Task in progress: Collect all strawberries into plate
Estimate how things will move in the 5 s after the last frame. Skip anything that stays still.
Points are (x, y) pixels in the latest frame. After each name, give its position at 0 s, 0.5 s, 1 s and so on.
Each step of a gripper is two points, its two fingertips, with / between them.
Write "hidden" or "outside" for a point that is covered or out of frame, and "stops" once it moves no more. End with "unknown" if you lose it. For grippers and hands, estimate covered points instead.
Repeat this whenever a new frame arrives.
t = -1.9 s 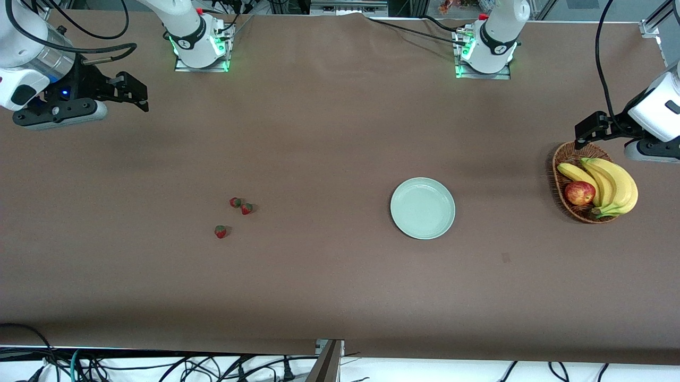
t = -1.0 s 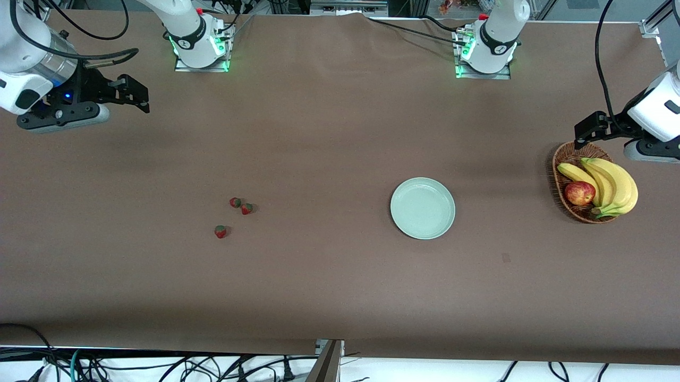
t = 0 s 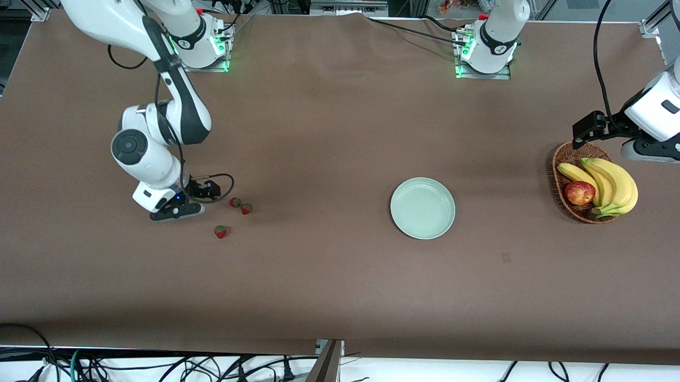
robot's right gripper: (183, 205)/(212, 200) (194, 231)/(221, 226) (206, 233)/(227, 229) (212, 231)/(222, 230) (232, 213)/(241, 214) (311, 183)/(320, 187) (346, 177)/(354, 181) stops

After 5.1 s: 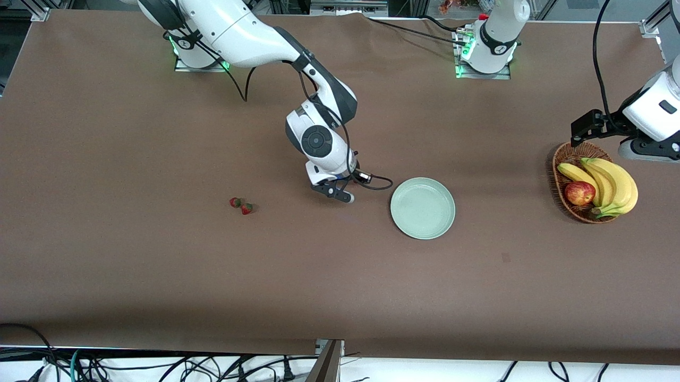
robot's left gripper: (574, 143)/(620, 146) (574, 143)/(620, 146) (534, 131)/(576, 138) (440, 153)/(477, 148) (365, 172)/(389, 155) (355, 182)/(374, 165) (356, 179)/(367, 171) (360, 179)/(367, 173) (384, 179)/(395, 176) (418, 205)/(429, 208) (412, 204)/(438, 215)
robot's right gripper: (350, 176)/(360, 180) (345, 175)/(365, 183) (304, 185)/(332, 193) (236, 209)/(266, 210) (228, 210)/(254, 209) (230, 209)/(253, 208) (237, 207)/(256, 206) (242, 206)/(252, 206) (250, 204)/(260, 204) (296, 190)/(306, 192) (330, 181)/(340, 185)

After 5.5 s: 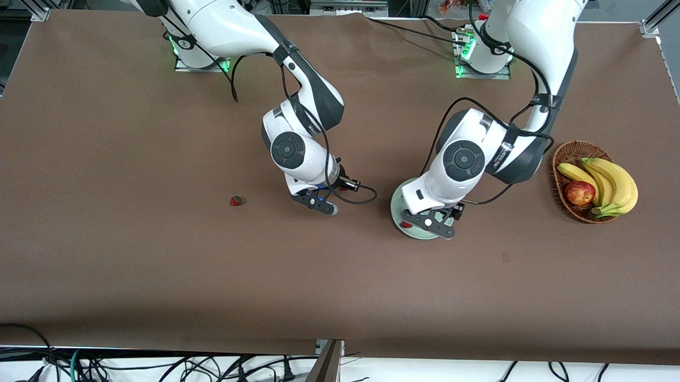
robot's left gripper: (413, 202)/(443, 215) (438, 191)/(471, 201) (432, 187)/(465, 196) (387, 179)/(419, 178) (355, 186)/(380, 172) (347, 190)/(365, 171) (346, 188)/(357, 174) (347, 182)/(353, 175) (378, 175)/(386, 168) (415, 170)/(427, 165) (427, 182)/(439, 185)
robot's right gripper: (340, 182)/(349, 186) (338, 182)/(347, 185) (333, 180)/(353, 187) (282, 192)/(310, 198) (233, 206)/(263, 206) (219, 208)/(247, 206) (216, 199)/(240, 198) (217, 198)/(237, 197) (225, 197)/(234, 197) (237, 194)/(247, 194) (277, 182)/(287, 184)

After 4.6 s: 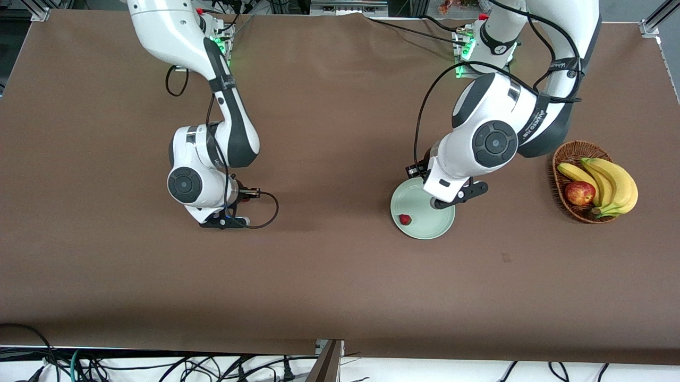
red strawberry: hidden hidden (421, 206) (408, 199) stops
robot's left gripper: (416, 170)/(428, 166) (427, 185)/(439, 188) (424, 199)/(443, 208) (421, 197)/(448, 210) (421, 197)/(448, 210) (421, 196)/(448, 210) (421, 196)/(448, 210) (421, 196)/(448, 210) (396, 190)/(426, 198) (347, 187)/(375, 186) (343, 189)/(370, 185)
robot's right gripper: (240, 193)/(250, 194) (280, 181)/(290, 183) (294, 179)/(303, 182) (310, 178)/(319, 181) (343, 175)/(352, 180) (352, 178)/(360, 182) (349, 177)/(358, 180) (338, 177)/(360, 188) (283, 187)/(312, 197) (223, 186)/(255, 192) (203, 173)/(237, 177)

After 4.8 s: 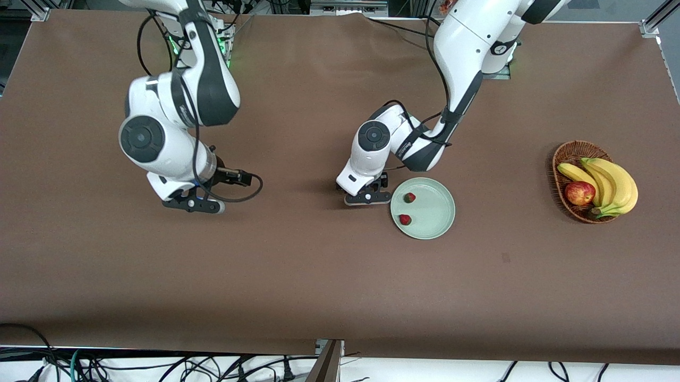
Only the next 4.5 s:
robot's left gripper: (346, 190)/(373, 188) (338, 186)/(363, 180) (346, 187)/(356, 185) (358, 192)/(368, 190) (407, 194)/(418, 197) (414, 204)/(426, 211) (410, 197)/(438, 212) (460, 182)/(498, 191) (547, 179)/(593, 180) (566, 154)/(609, 151)
robot's right gripper: (210, 178)/(243, 182) (184, 152)/(221, 154) (160, 121)/(199, 121) (127, 120)/(166, 119) (95, 110)/(137, 107) (92, 120)/(134, 117) (91, 127)/(134, 124) (89, 131)/(133, 128) (91, 142)/(135, 138) (93, 144)/(138, 140)

